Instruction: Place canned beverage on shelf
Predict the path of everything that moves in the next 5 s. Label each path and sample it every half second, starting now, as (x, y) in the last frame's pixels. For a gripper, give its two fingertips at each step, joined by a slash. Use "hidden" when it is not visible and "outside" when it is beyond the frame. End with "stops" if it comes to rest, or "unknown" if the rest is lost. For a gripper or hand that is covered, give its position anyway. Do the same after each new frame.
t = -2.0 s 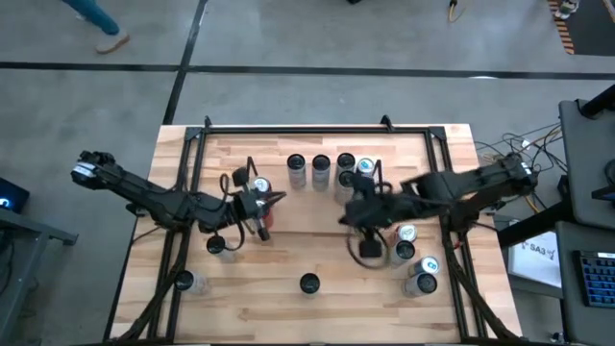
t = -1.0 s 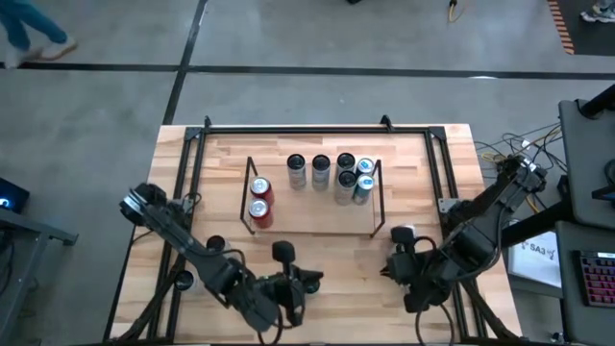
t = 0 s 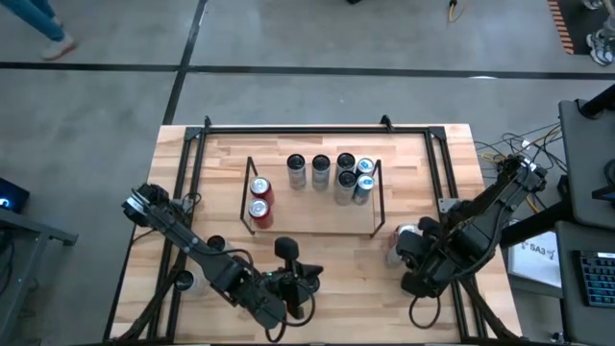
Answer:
silver can with black top: (401, 254) (401, 254) (401, 254) (401, 254) (401, 254) (401, 254) (399, 254) (381, 249) (362, 235) (342, 220) (339, 221)
robot's left gripper: (322, 268)/(322, 268) (323, 266)/(323, 266) (322, 265)/(322, 265) (322, 265)/(322, 265) (322, 265)/(322, 265) (322, 265)/(322, 265) (322, 265)/(322, 265) (320, 258)/(320, 258) (321, 228)/(323, 241) (326, 210)/(333, 231) (329, 207)/(336, 228)
robot's right gripper: (402, 259)/(403, 257) (409, 255)/(419, 238) (401, 255)/(417, 235) (398, 258)/(413, 239) (394, 261)/(409, 241) (394, 261)/(406, 245) (393, 258)/(402, 244) (383, 251)/(392, 235) (372, 236)/(380, 219) (353, 228)/(361, 210) (341, 229)/(349, 210)

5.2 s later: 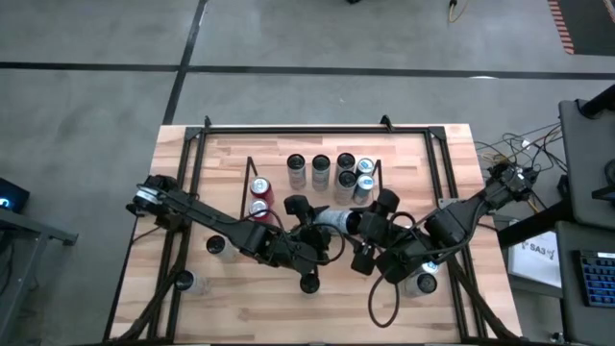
silver can with black top: (337, 221) (335, 223) (328, 236) (320, 251) (314, 258) (315, 252) (317, 247) (318, 244) (319, 233) (321, 221) (323, 209)
robot's left gripper: (329, 207)/(335, 224) (326, 207)/(331, 222) (322, 222)/(328, 238) (322, 236)/(326, 255) (321, 241)/(324, 260) (320, 233)/(324, 252) (321, 231)/(325, 249) (322, 226)/(327, 244) (319, 222)/(326, 245) (306, 214)/(312, 236) (297, 211)/(302, 231)
robot's right gripper: (341, 229)/(349, 210) (339, 230)/(347, 206) (359, 229)/(367, 204) (354, 242)/(361, 216) (339, 268)/(341, 242) (326, 266)/(328, 239) (318, 267)/(316, 239) (314, 256)/(313, 233) (318, 252)/(317, 230) (321, 224)/(322, 204) (316, 214)/(321, 197)

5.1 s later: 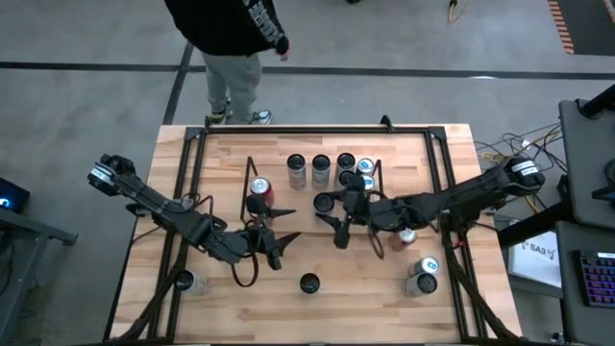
robot's left gripper: (295, 211)/(300, 230) (279, 201)/(284, 218) stops
robot's right gripper: (316, 212)/(321, 195) (311, 212)/(319, 198) (313, 207)/(321, 194) (316, 204)/(325, 191) (317, 203)/(326, 190) stops

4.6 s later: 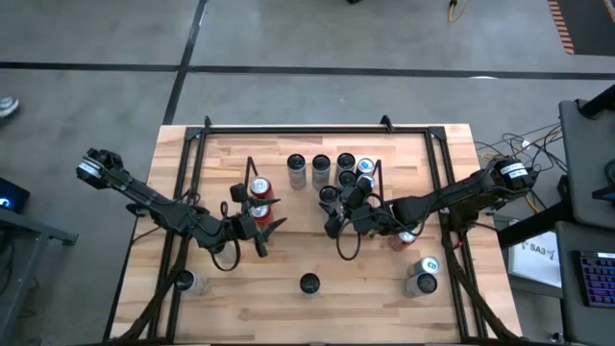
robot's right gripper: (321, 201)/(330, 189) (319, 199)/(329, 188) (310, 203)/(320, 192) (306, 203)/(318, 190) (310, 199)/(324, 184) (314, 201)/(321, 190) (317, 204)/(317, 204) (323, 197)/(323, 197) (322, 198)/(323, 198) (325, 194)/(325, 194) (319, 197)/(319, 196)

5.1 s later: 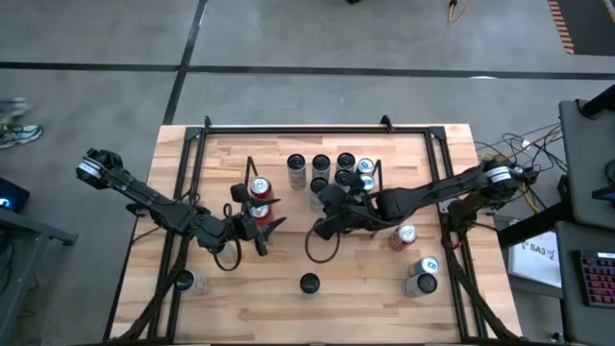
robot's right gripper: (319, 197)/(319, 197) (322, 191)/(323, 191) (316, 187)/(316, 187) (318, 186)/(318, 185) (319, 183)/(319, 183) (326, 180)/(326, 179) (335, 181)/(335, 181) stops

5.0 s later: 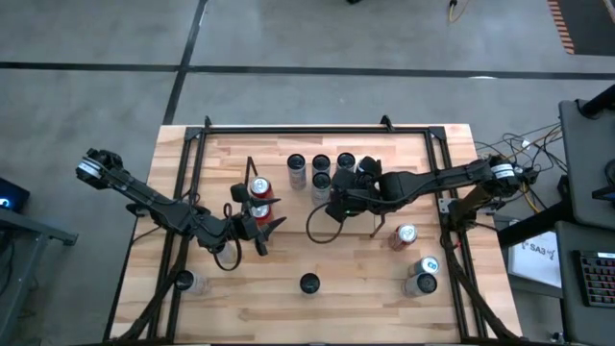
robot's right gripper: (339, 182)/(339, 181) (340, 181)/(340, 181) (341, 182)/(342, 182) (331, 174)/(331, 174) (318, 165)/(319, 164) (319, 160)/(319, 160) (320, 159)/(321, 159) (321, 158)/(321, 158) (317, 157)/(317, 157) (312, 187)/(312, 187) (313, 185)/(313, 185)

